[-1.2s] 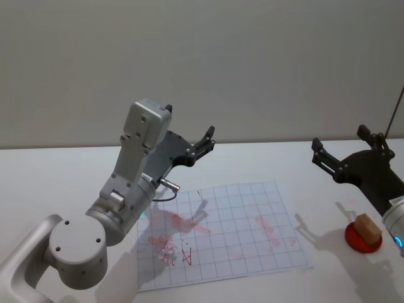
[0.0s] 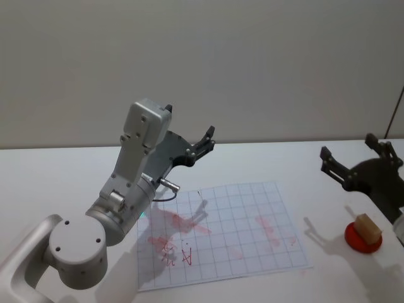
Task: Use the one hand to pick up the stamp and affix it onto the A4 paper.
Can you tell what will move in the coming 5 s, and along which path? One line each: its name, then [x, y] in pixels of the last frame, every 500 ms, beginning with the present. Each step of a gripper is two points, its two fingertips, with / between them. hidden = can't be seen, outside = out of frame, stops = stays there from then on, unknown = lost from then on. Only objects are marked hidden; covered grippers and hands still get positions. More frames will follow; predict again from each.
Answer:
wooden stamp: [367, 229] [367, 229] [367, 229] [367, 229] [367, 229] [367, 229] [360, 225] [334, 203] [299, 204] [273, 224] [289, 205]
robot's right gripper: [324, 153]/[366, 140] [352, 190]/[395, 179] [362, 224]/outside [355, 237]/[394, 225] [350, 236]/[382, 226] [357, 233]/[371, 229] [357, 230]/[366, 227] [329, 207]/[337, 203] [290, 206]/[297, 201] [270, 229]/[276, 224] [263, 229]/[269, 224]

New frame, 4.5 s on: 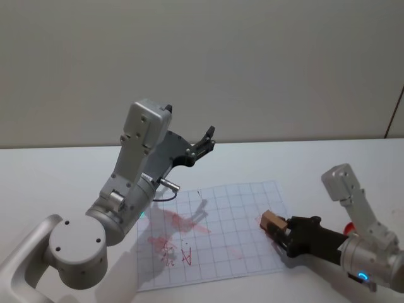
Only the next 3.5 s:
wooden stamp: [273, 224] [289, 205] [305, 186] [321, 167] [353, 195] [365, 217] [367, 224] [368, 227]
robot's right gripper: [270, 229]/[276, 224] [263, 229]/[269, 224] [272, 198]/[278, 193] [316, 173]/[324, 168] [350, 202]/[358, 197] [361, 223]/[369, 218] [357, 229]/[372, 220] [349, 234]/[379, 217]

